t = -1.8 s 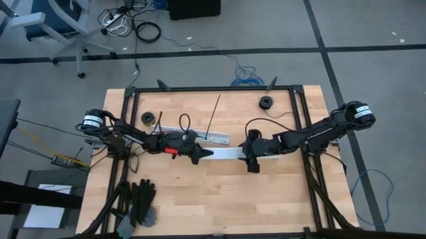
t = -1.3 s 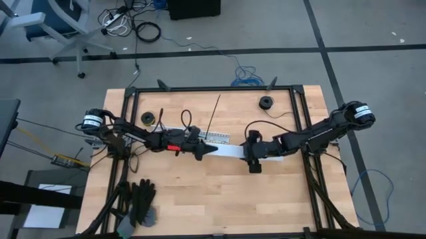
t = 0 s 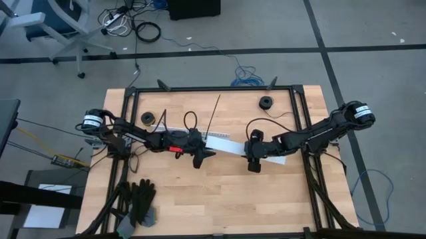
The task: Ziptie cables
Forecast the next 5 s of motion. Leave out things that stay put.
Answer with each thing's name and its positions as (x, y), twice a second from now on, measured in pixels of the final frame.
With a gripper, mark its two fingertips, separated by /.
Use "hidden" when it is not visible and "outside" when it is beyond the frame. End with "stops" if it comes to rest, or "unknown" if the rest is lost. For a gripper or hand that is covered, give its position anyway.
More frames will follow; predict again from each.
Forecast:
white duct cover: (246, 151) (250, 150) (253, 149) (256, 149) (256, 149) (255, 149) (250, 147) (252, 147) stops
robot's left gripper: (214, 148)/(215, 153) (211, 147)/(212, 154) (212, 147)/(212, 153) (212, 146)/(213, 153) (212, 146)/(213, 153) (212, 146)/(213, 153) (212, 147)/(213, 153) (212, 147)/(213, 154) (211, 148)/(212, 154) (207, 150)/(208, 157) (196, 150)/(198, 156)
robot's right gripper: (242, 155)/(243, 147) (247, 155)/(249, 147) (251, 154)/(253, 146) (249, 153)/(253, 143) (243, 148)/(245, 138) (237, 146)/(239, 136) (230, 147)/(232, 137) (234, 145)/(235, 137) (236, 141)/(237, 136) (231, 140)/(232, 135) (231, 143)/(232, 138)

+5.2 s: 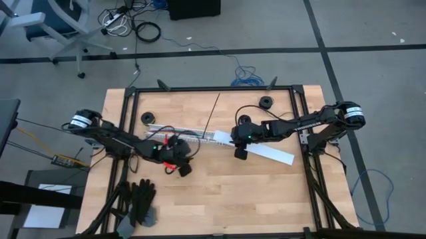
robot's left gripper: (190, 152)/(193, 157) (181, 147)/(184, 152) (184, 141)/(187, 147) (187, 139)/(188, 145) (196, 139)/(197, 145) (202, 137)/(203, 143) stops
robot's right gripper: (229, 141)/(230, 137) (228, 140)/(229, 136) (228, 141)/(229, 136) (228, 141)/(229, 136) (228, 136)/(229, 132) (229, 146)/(230, 140) (235, 145)/(238, 131) stops

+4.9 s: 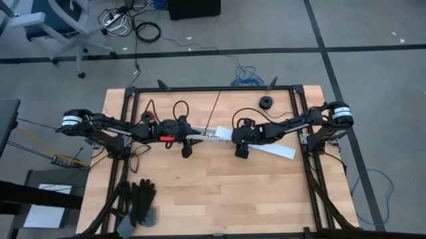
robot's left gripper: (201, 134)/(202, 140) (201, 134)/(202, 140) (202, 133)/(203, 139) (202, 133)/(203, 139) (202, 133)/(203, 139) (202, 133)/(203, 139) (202, 133)/(204, 138) (203, 134)/(204, 139) (211, 131)/(211, 137) (214, 135)/(214, 141) (214, 134)/(214, 140)

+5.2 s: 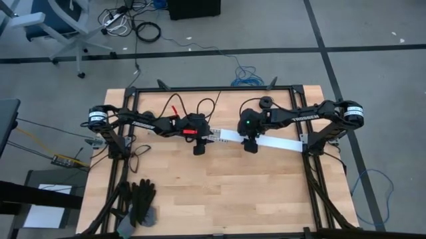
white duct cover: (262, 140) (260, 141) (260, 143) (260, 140) (260, 140) (260, 140) (259, 141) (256, 139) (255, 136) (255, 137) (254, 147)
robot's left gripper: (213, 135)/(214, 140) (213, 135)/(214, 140) (213, 135)/(214, 140) (213, 135)/(214, 141) (215, 132)/(216, 138) (213, 133)/(213, 138) (212, 135)/(213, 140) (212, 137)/(212, 142) (208, 139)/(209, 145) (189, 147)/(191, 152) (179, 138)/(182, 142)
robot's right gripper: (241, 143)/(242, 135) (240, 142)/(241, 134) (239, 144)/(240, 134) (239, 143)/(239, 133) (236, 139)/(237, 131) (241, 137)/(243, 130) (246, 137)/(246, 136) (242, 135)/(242, 135) (243, 129)/(244, 129) (242, 127)/(242, 126) (241, 142)/(241, 142)

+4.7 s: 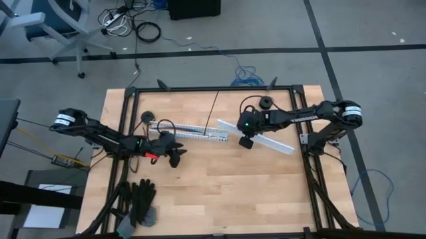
white duct cover: (255, 137) (254, 153) (262, 155) (261, 159) (256, 161) (254, 165) (254, 165) (254, 165) (253, 166) (254, 166) (256, 170)
black zip tie: (210, 113) (215, 123) (216, 127) stops
robot's left gripper: (184, 146)/(186, 151) (178, 134)/(181, 138) (185, 133)/(188, 137) (187, 134)/(190, 138) stops
robot's right gripper: (242, 130)/(242, 130) (241, 147)/(241, 147) (250, 144)/(250, 144) (246, 152)/(248, 150) (237, 160)/(240, 154) (239, 161)/(241, 155) (241, 162)/(244, 154) (241, 167)/(246, 154) (241, 165)/(245, 157) stops

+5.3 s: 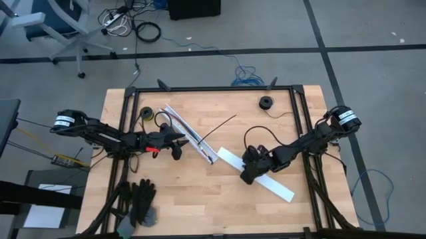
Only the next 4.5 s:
robot's right gripper: (242, 165)/(244, 162) (241, 166)/(244, 160) (241, 173)/(246, 162) (242, 174)/(248, 161) (244, 175)/(251, 162) (245, 173)/(252, 161) (244, 177)/(251, 164) (246, 177)/(252, 163) (243, 173)/(250, 161) (242, 172)/(248, 161)

